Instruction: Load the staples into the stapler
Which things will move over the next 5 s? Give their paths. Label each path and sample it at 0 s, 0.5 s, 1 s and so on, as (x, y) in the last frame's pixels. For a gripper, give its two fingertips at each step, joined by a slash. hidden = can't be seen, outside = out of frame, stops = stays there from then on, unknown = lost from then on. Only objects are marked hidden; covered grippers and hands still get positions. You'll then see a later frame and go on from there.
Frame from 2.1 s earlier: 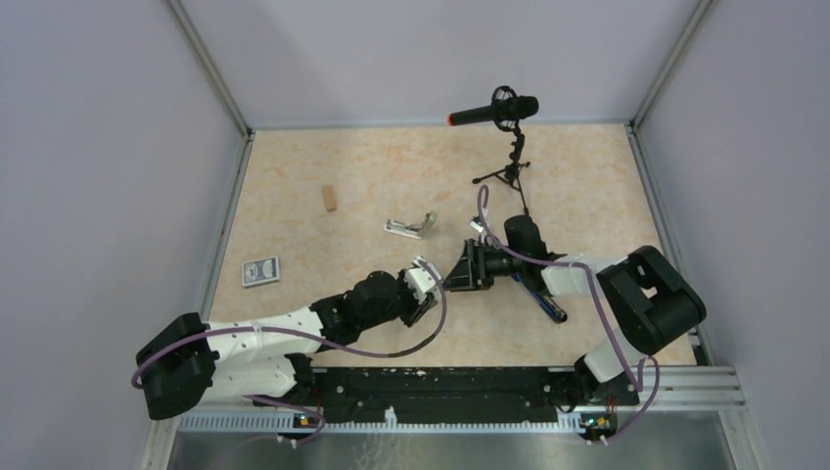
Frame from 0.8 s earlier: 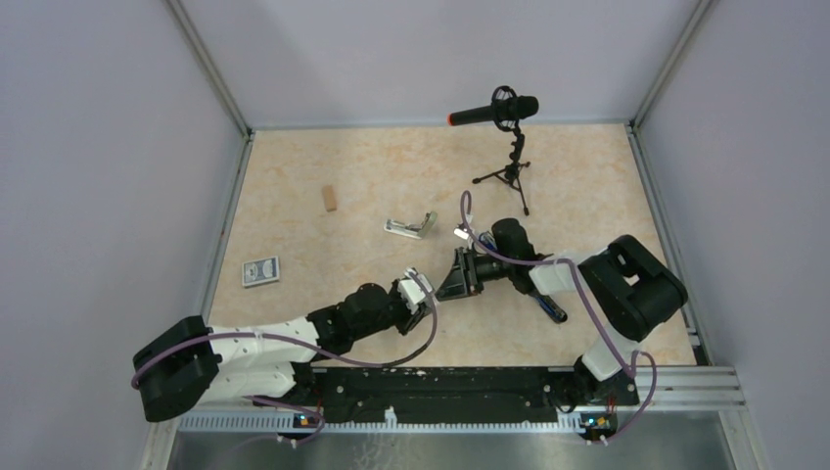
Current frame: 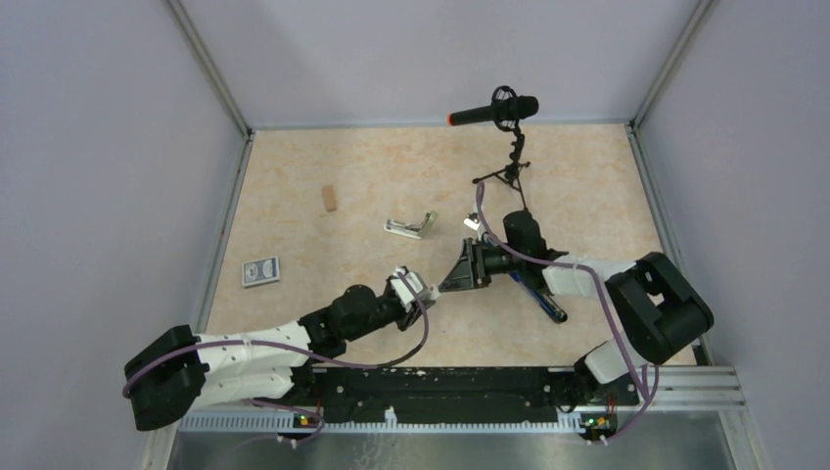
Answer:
robot's left gripper: (428, 290)/(435, 300) (430, 290)/(437, 301) (430, 291)/(437, 302) (431, 292)/(437, 302) (435, 289)/(443, 300) (429, 286)/(445, 303) (418, 294)/(436, 314) (412, 304)/(430, 323) (414, 304)/(429, 319) stops
robot's right gripper: (439, 287)/(444, 287) (440, 285)/(445, 285) (436, 291)/(441, 292) (436, 291)/(440, 292) (453, 279)/(459, 280) (454, 279)/(459, 280) (447, 277)/(451, 278) (443, 286)/(447, 287) (438, 291)/(442, 292) stops

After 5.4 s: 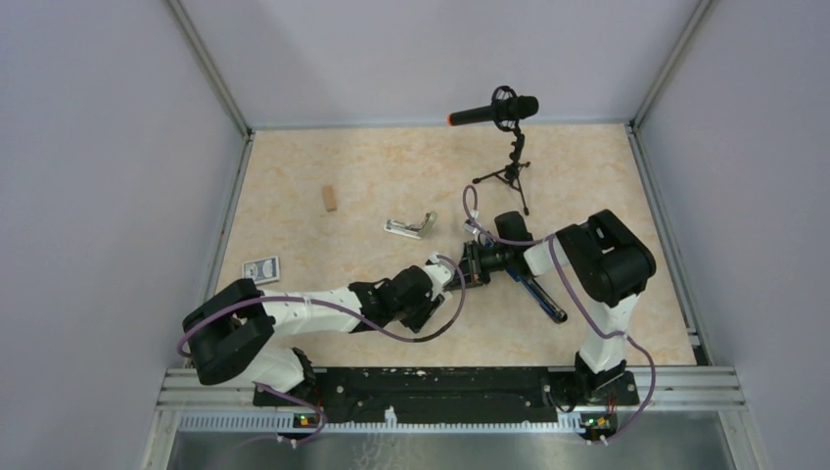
robot's left gripper: (415, 305)/(428, 318) (419, 300)/(433, 316) (423, 302)/(431, 311) (422, 304)/(430, 312) (421, 305)/(429, 314) (422, 305)/(430, 314) (422, 305)/(430, 314) (423, 306)/(430, 313) (423, 306)/(430, 314) (416, 298)/(436, 319) (372, 226)/(406, 237)
robot's right gripper: (445, 287)/(445, 287) (445, 288)/(446, 288) (445, 288)/(446, 288) (449, 283)/(449, 283) (449, 287)/(452, 288) (444, 291)/(446, 292) (443, 291)/(443, 291) (450, 288)/(450, 288) (460, 284)/(460, 284) (461, 281)/(464, 282) (463, 265)/(473, 267)

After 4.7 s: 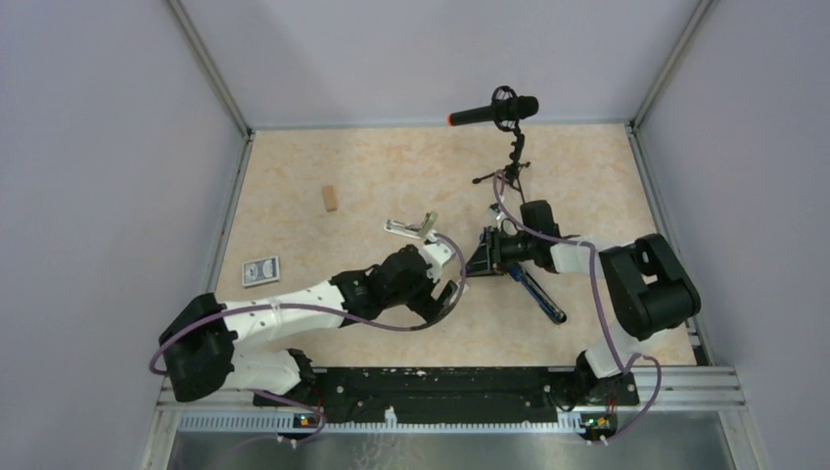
robot's left gripper: (420, 278)/(447, 303) (350, 218)/(385, 225) (305, 226)/(345, 230) (288, 227)/(329, 227) stops
robot's right gripper: (461, 272)/(465, 273) (456, 268)/(471, 268) (426, 277)/(438, 272) (424, 293)/(434, 288) (425, 297)/(433, 293) (428, 301)/(434, 298) stops

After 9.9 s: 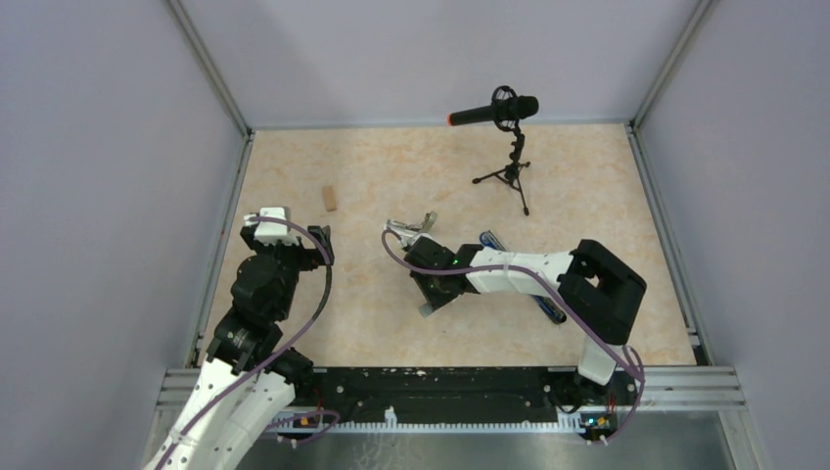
robot's right gripper: (431, 304)/(436, 301) (431, 304)/(436, 301) (432, 304)/(435, 302) (431, 302)/(434, 300) (437, 292)/(441, 290) (483, 237)/(487, 235) (492, 231)/(495, 230) stops

